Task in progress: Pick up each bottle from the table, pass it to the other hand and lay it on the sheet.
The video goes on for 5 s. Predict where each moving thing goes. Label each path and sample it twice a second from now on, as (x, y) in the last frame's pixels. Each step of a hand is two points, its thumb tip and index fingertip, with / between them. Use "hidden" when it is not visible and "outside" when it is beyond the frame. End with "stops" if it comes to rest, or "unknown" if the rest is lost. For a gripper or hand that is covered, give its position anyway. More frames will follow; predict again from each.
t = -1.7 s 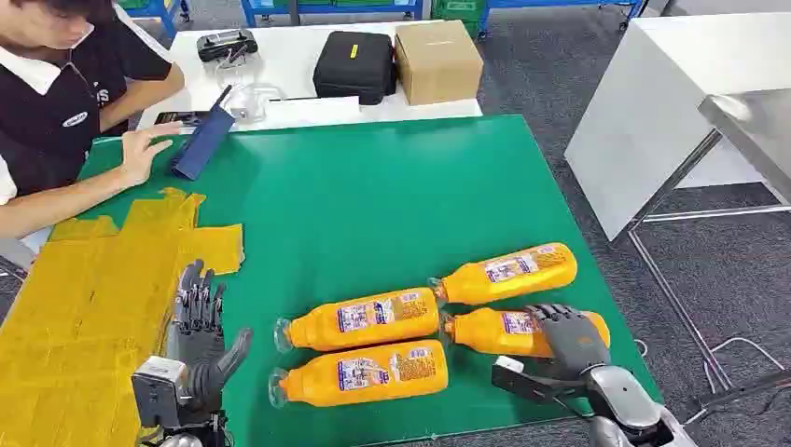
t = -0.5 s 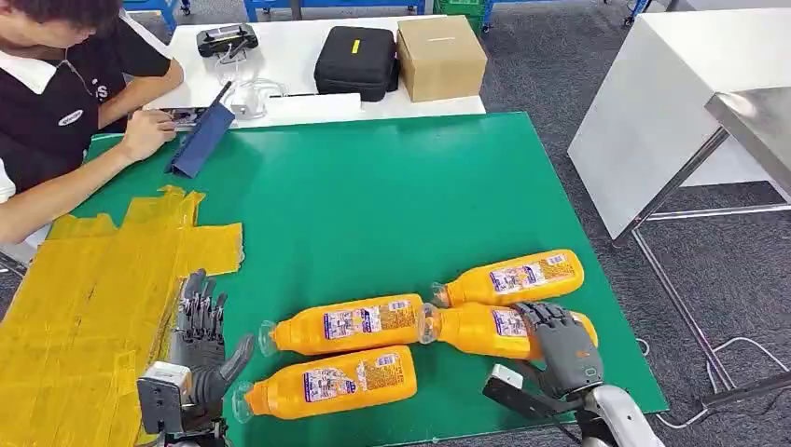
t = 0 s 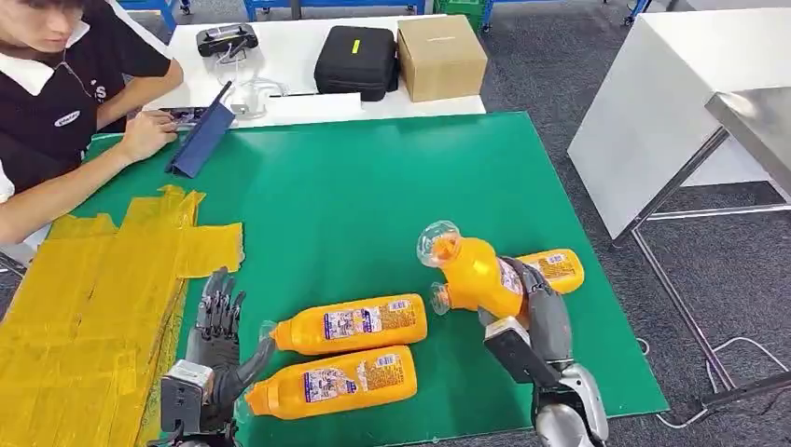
orange juice bottle: (482, 277) (426, 265) (371, 254) (319, 249) (284, 272) (274, 277) (254, 266) (221, 246) (171, 234) (131, 261) (103, 292)
left robot hand: (271, 338)/(222, 269) (292, 328)/(245, 257) (314, 318)/(267, 245) (329, 309)/(284, 229) (319, 306)/(285, 200) (310, 305)/(295, 220) (286, 283)/(273, 228) (258, 259)/(216, 224) (216, 250)/(158, 210) (178, 275)/(157, 224) (161, 299)/(134, 248)
right robot hand: (482, 312)/(502, 258) (425, 303)/(448, 249) (368, 294)/(394, 240) (319, 293)/(344, 237) (300, 326)/(310, 253) (294, 333)/(303, 259) (294, 334)/(305, 248) (315, 312)/(338, 219) (364, 270)/(405, 178) (402, 257)/(448, 167) (427, 258)/(473, 170)
human hand: (172, 136)/(178, 123) (174, 136)/(181, 120) (177, 136)/(184, 116) (179, 135)/(188, 112) stops

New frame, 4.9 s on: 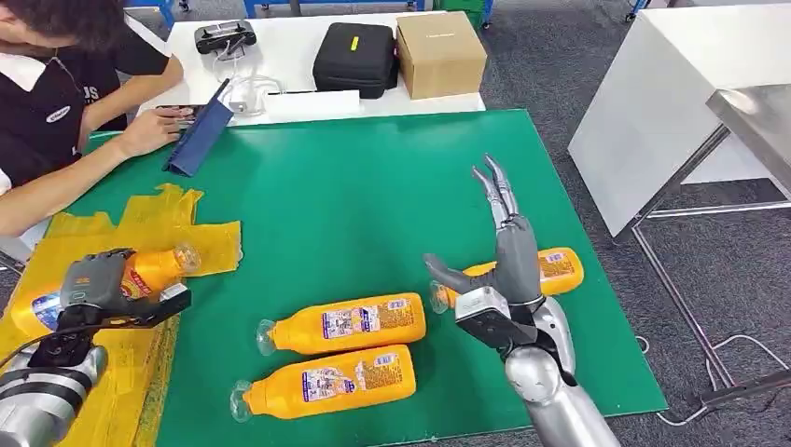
orange juice bottle: (101, 293) (109, 289) (117, 286) (113, 268) (107, 247) (104, 239) stops
left robot hand: (161, 300)/(134, 251) (163, 294)/(137, 237) (165, 289)/(140, 224) (168, 285)/(142, 219) (171, 283)/(144, 217) (174, 275)/(138, 209) (178, 264)/(126, 198) (182, 253)/(115, 186) (188, 251)/(118, 184) (193, 251)/(124, 184) (198, 251)/(130, 184)
right robot hand: (426, 257)/(473, 169) (428, 260)/(472, 174) (430, 264)/(470, 179) (431, 266)/(468, 182) (431, 268)/(467, 184) (452, 274)/(480, 193) (487, 283)/(504, 206) (522, 291)/(528, 220) (519, 296)/(522, 231) (507, 301)/(509, 241) (496, 303)/(499, 247)

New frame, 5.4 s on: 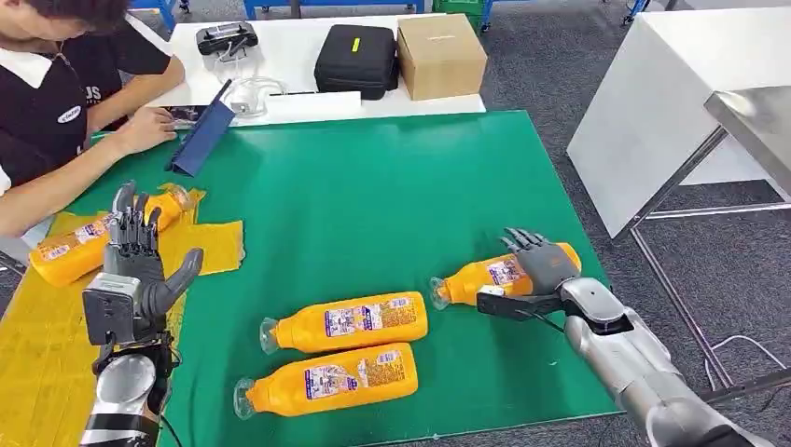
orange juice bottle: (107, 238) (107, 238) (153, 178) (222, 104) (239, 121) stops
orange juice bottle: (509, 274) (506, 268) (489, 259) (467, 228) (457, 203) (423, 205) (349, 231) (316, 241) (311, 242) (306, 242) (302, 242)
left robot hand: (198, 251)/(131, 184) (200, 253)/(134, 188) (205, 257)/(141, 191) (229, 267)/(173, 197) (267, 277)/(223, 197) (293, 279)/(258, 194) (307, 276)/(261, 204) (316, 278)/(267, 212) (323, 284)/(275, 220) (326, 287)/(283, 223) (326, 284)/(293, 218)
right robot hand: (492, 294)/(501, 238) (492, 293)/(502, 246) (483, 283)/(492, 235) (472, 260)/(483, 207) (452, 243)/(480, 194) (405, 243)/(450, 211) (343, 272)/(376, 223) (315, 286)/(344, 230) (311, 289)/(341, 234) (308, 293)/(337, 237) (306, 296)/(334, 238)
human hand: (173, 135)/(174, 121) (119, 207)/(141, 189) (141, 162)/(168, 145) (191, 94)/(222, 84) (214, 109)/(243, 100) (205, 110)/(230, 99) (122, 70)/(140, 73) (77, 54)/(84, 51) (57, 53)/(50, 30) (46, 53)/(30, 25) (51, 55)/(32, 44)

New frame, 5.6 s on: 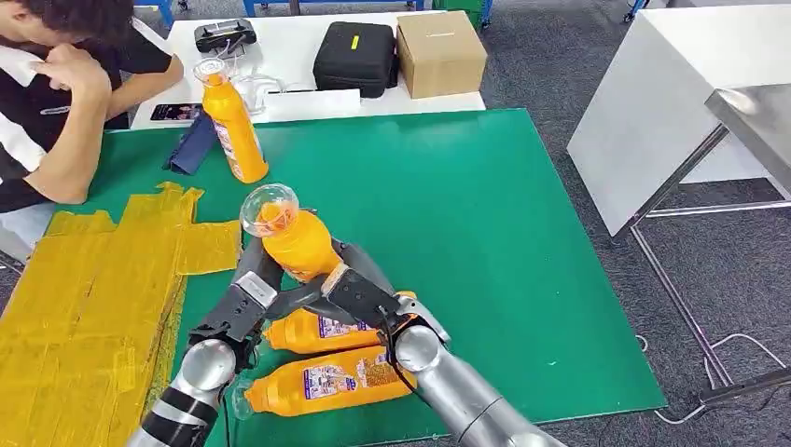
orange juice bottle: (297, 242) (294, 241) (240, 230) (232, 230) (185, 240) (138, 251) (151, 233) (152, 242) stops
left robot hand: (325, 282)/(304, 212) (324, 280)/(309, 212) (269, 248)/(213, 200) (243, 259)/(227, 198) (208, 263)/(198, 206) (173, 267)/(168, 214) (183, 268)/(175, 204) (220, 245)/(189, 186) (210, 228)/(150, 161) (199, 217)/(128, 143) (201, 215)/(129, 139)
right robot hand: (304, 300)/(330, 240) (304, 300)/(329, 231) (319, 282)/(345, 190) (325, 275)/(352, 182) (319, 274)/(347, 176) (314, 273)/(341, 170) (313, 279)/(335, 178) (321, 291)/(321, 199) (330, 305)/(318, 220) (326, 329)/(309, 255) (319, 343)/(305, 275)
human hand: (57, 57)/(33, 67) (131, 106)/(167, 117) (136, 109)/(174, 117) (131, 105)/(162, 106) (132, 106)/(166, 109) (134, 106)/(171, 112) (133, 105)/(166, 112) (129, 99)/(153, 105) (129, 103)/(150, 116) (131, 105)/(153, 124) (131, 106)/(152, 125)

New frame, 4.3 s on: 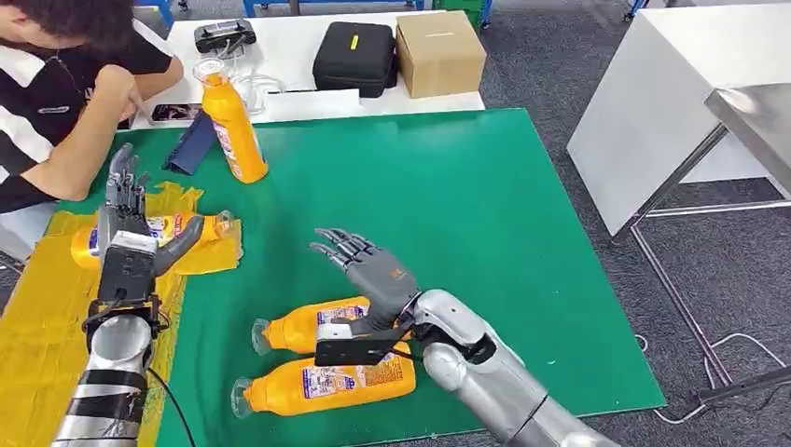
orange juice bottle: (152, 241) (152, 241) (152, 241) (152, 241) (152, 241) (152, 241) (160, 227) (205, 165) (219, 152) stops
orange juice bottle: (342, 324) (342, 324) (340, 324) (345, 317) (349, 311) (349, 303) (349, 298) (351, 298) (351, 301) (349, 298) (351, 273)
left robot hand: (199, 219)/(129, 144) (199, 215)/(126, 140) (204, 215)/(132, 138) (208, 214)/(138, 140) (211, 216)/(140, 143) (211, 221)/(141, 151) (202, 232)/(133, 164) (198, 234)/(129, 168) (199, 235)/(130, 169) (200, 233)/(130, 166) (231, 250)/(173, 177)
right robot hand: (329, 321)/(310, 245) (321, 341)/(307, 270) (316, 347)/(302, 282) (314, 346)/(315, 285) (317, 344)/(325, 282) (318, 339)/(324, 276) (322, 331)/(327, 259) (332, 329)/(340, 259) (341, 330)/(349, 267) (341, 328)/(350, 272) (349, 309)/(362, 254)
human hand: (131, 105)/(153, 123) (131, 106)/(152, 125) (131, 106)/(152, 125) (129, 100)/(154, 107) (134, 106)/(163, 112) (141, 137)/(166, 122) (173, 212)/(200, 224) (185, 145)/(223, 161) (186, 126)/(215, 149) (139, 102)/(171, 111) (112, 95)/(143, 99)

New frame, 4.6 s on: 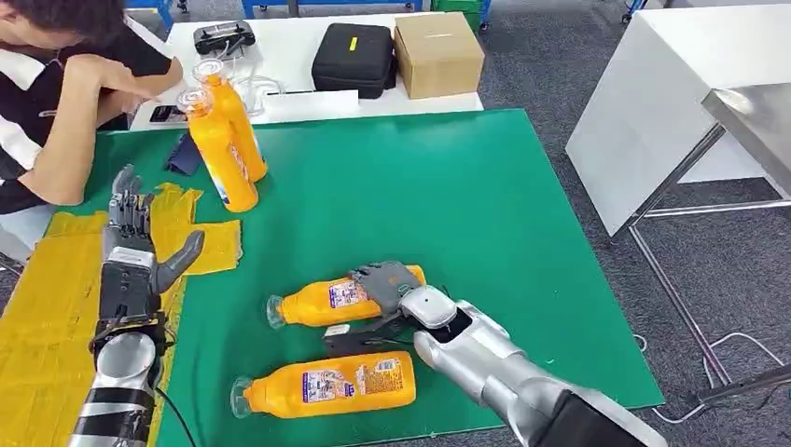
orange juice bottle: (349, 298) (351, 267) (354, 237) (358, 221) (281, 268) (276, 268) (276, 266) (276, 264) (268, 259) (232, 245) (195, 232)
left robot hand: (200, 232)/(130, 165) (238, 254)/(183, 180) (276, 276)/(237, 195) (303, 294)/(279, 206) (297, 286)/(295, 200) (295, 289)/(298, 200) (296, 285)/(299, 208) (296, 281)/(300, 217) (291, 275)/(294, 221) (265, 261)/(261, 208) (240, 246)/(228, 195)
right robot hand: (341, 327)/(350, 273) (351, 305)/(365, 249) (361, 282)/(381, 226) (357, 277)/(387, 221) (298, 320)/(311, 254) (294, 320)/(305, 253) (294, 317)/(305, 250) (294, 315)/(305, 248) (295, 311)/(308, 242) (301, 306)/(322, 225) (306, 301)/(335, 208)
human hand: (127, 96)/(161, 101) (108, 94)/(139, 99) (89, 92)/(116, 96) (82, 91)/(106, 95) stops

